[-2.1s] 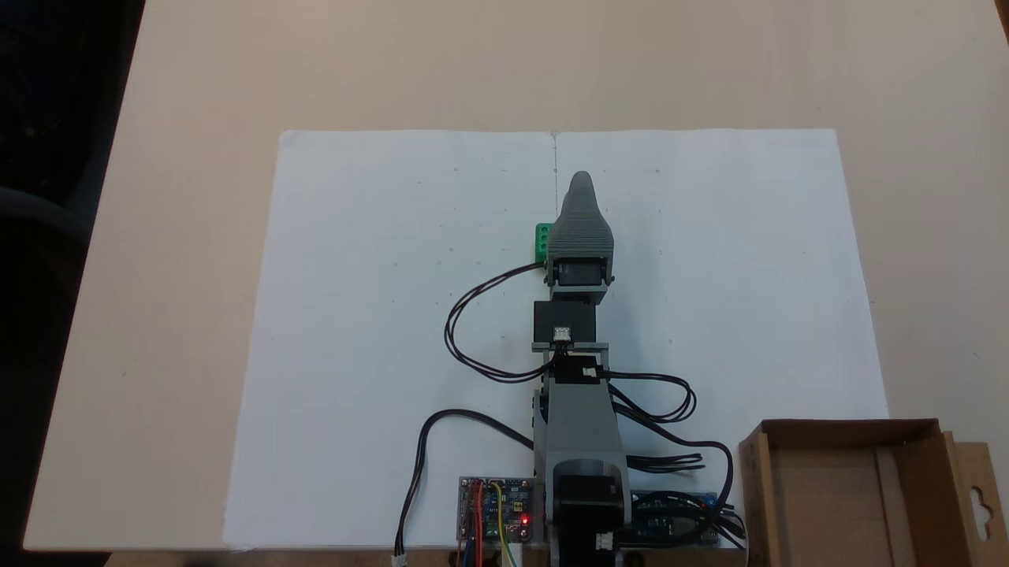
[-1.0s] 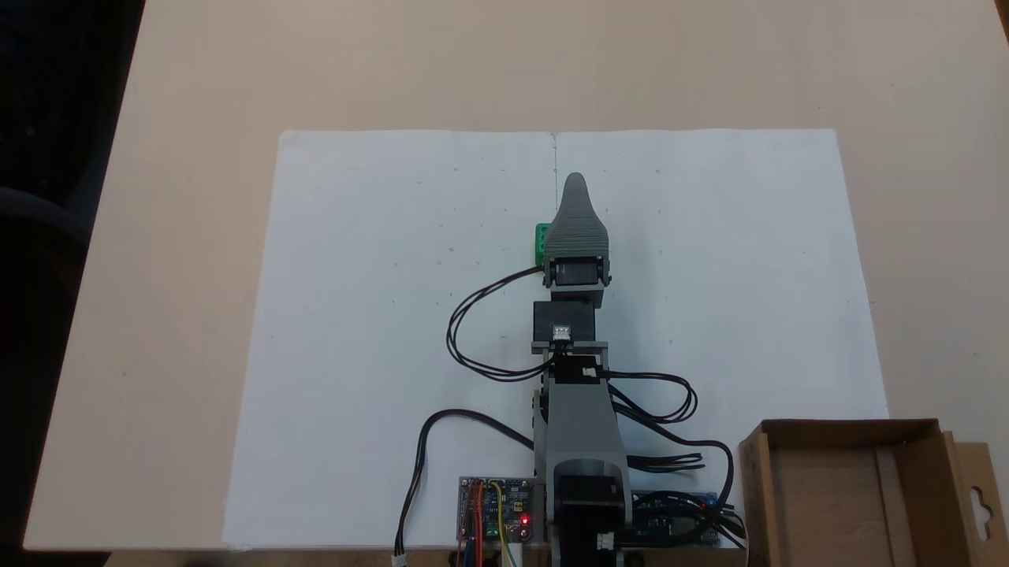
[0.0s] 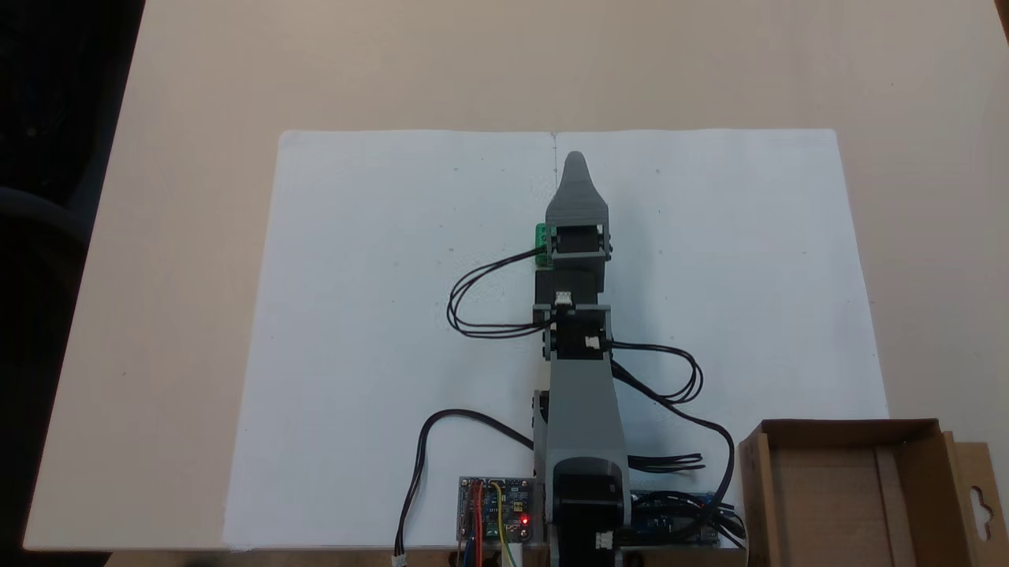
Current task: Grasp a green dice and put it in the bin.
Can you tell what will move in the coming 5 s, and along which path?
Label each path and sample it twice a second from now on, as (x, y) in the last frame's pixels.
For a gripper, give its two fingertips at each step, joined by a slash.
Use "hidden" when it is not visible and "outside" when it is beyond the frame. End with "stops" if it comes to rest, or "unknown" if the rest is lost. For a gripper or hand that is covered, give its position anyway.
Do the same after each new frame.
gripper: (576, 139)/(574, 176) (587, 126)/(583, 180) (571, 202)/(566, 259) (561, 184)/(558, 238) (552, 192)/(552, 242) (552, 199)/(548, 248) (552, 191)/(546, 240) (552, 199)/(546, 245) (555, 203)/(549, 248) (555, 205)/(548, 249) (553, 215)/(547, 252)

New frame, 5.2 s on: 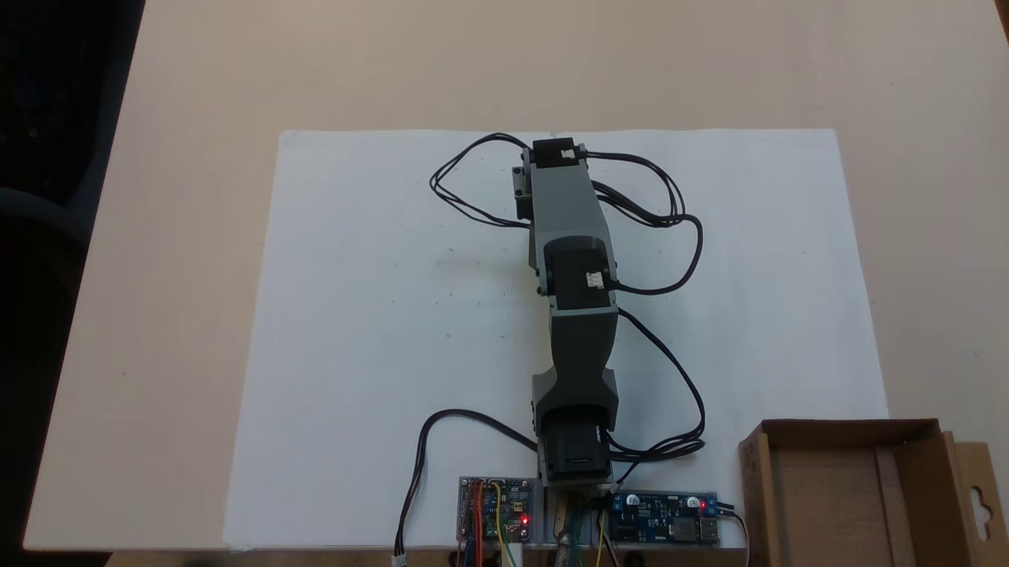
gripper: (553, 213)/(548, 249) (555, 213)/(549, 249) (556, 218)/(551, 245) (558, 222)/(554, 245) (625, 166)/(614, 190) (817, 138)/(792, 159) (962, 268)/(925, 279) (977, 415)/(937, 417) (964, 488)/(925, 491) (948, 503)/(910, 507) (957, 495)/(891, 502)

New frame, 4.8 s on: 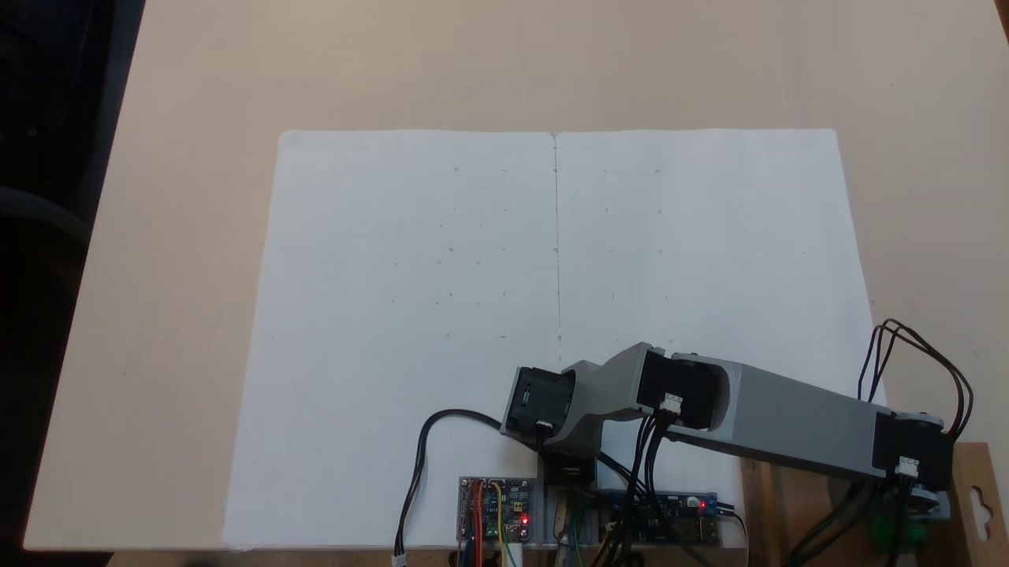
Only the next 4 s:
green dice: (899, 529) (888, 545) stops
gripper: (957, 495)/(891, 503) outside/(944, 457) outside/(955, 195) outside/(721, 24) (581, 66)/(579, 120) (572, 141)/(571, 183) (572, 178)/(571, 209) (577, 179)/(575, 189) (578, 180)/(576, 189)

